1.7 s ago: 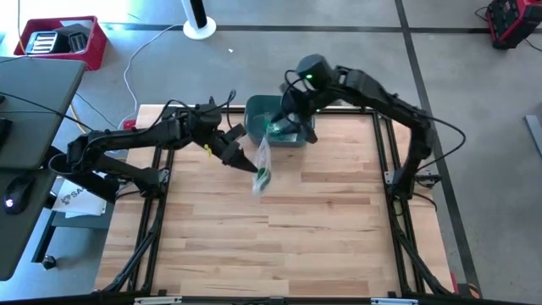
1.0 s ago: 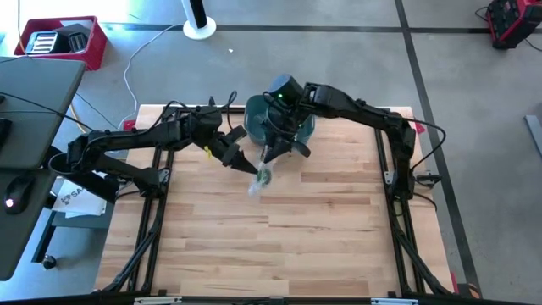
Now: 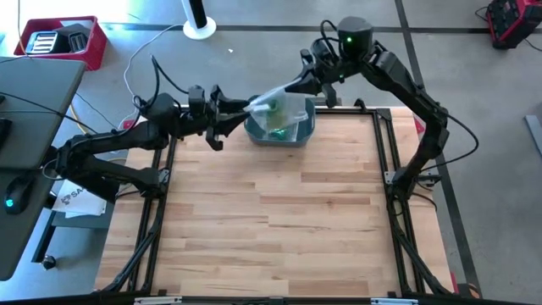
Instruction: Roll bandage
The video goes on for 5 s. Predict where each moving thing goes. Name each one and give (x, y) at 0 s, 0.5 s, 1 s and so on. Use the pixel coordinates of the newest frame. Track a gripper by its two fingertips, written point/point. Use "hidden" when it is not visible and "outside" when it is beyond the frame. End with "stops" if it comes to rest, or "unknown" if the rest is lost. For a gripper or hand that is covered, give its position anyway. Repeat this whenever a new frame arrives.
clear zip bag: (278, 107) (279, 106) (277, 106) (272, 114) (273, 128) (279, 145) (280, 142) (272, 140) (265, 138) (261, 134) (265, 131)
green bandage roll: (274, 112) (274, 110) (273, 110) (260, 119) (259, 134) (270, 148) (269, 146) (259, 144) (251, 142) (248, 138) (255, 137)
robot's left gripper: (249, 103)/(249, 113) (245, 95)/(249, 104) (246, 98)/(248, 101) (243, 102)/(243, 102) (269, 126)/(269, 126) (273, 128)/(273, 128) (274, 127)/(274, 127) (267, 123)/(267, 123) (253, 118)/(253, 118) stops
robot's right gripper: (286, 92)/(286, 92) (287, 89)/(287, 89) (287, 89)/(287, 89) (294, 100)/(294, 97) (281, 127)/(276, 116) (275, 126)/(274, 121) (278, 131)/(277, 129) (284, 130)/(283, 129) (300, 133)/(300, 132) (292, 125)/(290, 115) (273, 138)/(272, 134)

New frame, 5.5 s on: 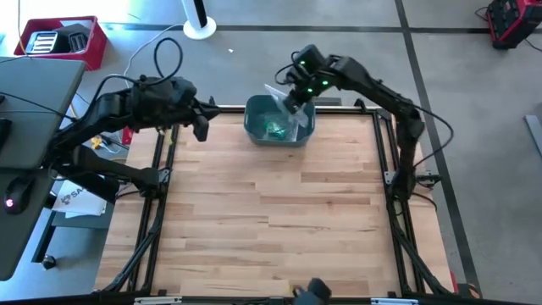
clear zip bag: (285, 108) (272, 114) (275, 116) stops
robot's left gripper: (218, 109)/(221, 111) (217, 109)/(219, 111) (217, 108)/(219, 111) (215, 111)/(217, 114) (183, 109)/(183, 109) (187, 112)/(187, 112) (192, 119)/(192, 119) (188, 118)/(188, 118) (190, 124)/(190, 124) (212, 145)/(212, 145) (215, 159)/(215, 159)
robot's right gripper: (286, 106)/(286, 106) (267, 108)/(267, 108) (275, 113)/(279, 112) (307, 125)/(311, 120) (329, 129)/(329, 125) (359, 153)/(357, 151) (355, 153)/(355, 153) (338, 162)/(338, 161) stops

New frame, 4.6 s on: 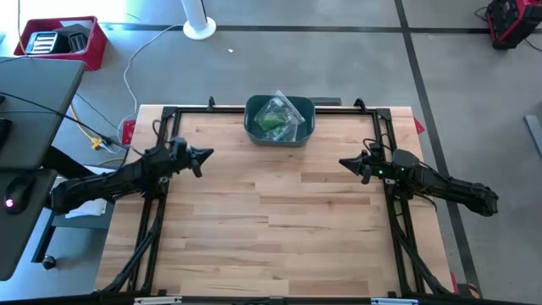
robot's left gripper: (213, 150)/(213, 150) (214, 160)/(214, 160) (214, 171)/(214, 171) stops
robot's right gripper: (338, 162)/(338, 162) (338, 162)/(338, 162) (338, 162)/(338, 162) (338, 162)/(338, 162) (341, 168)/(341, 167) (341, 181)/(341, 181) stops

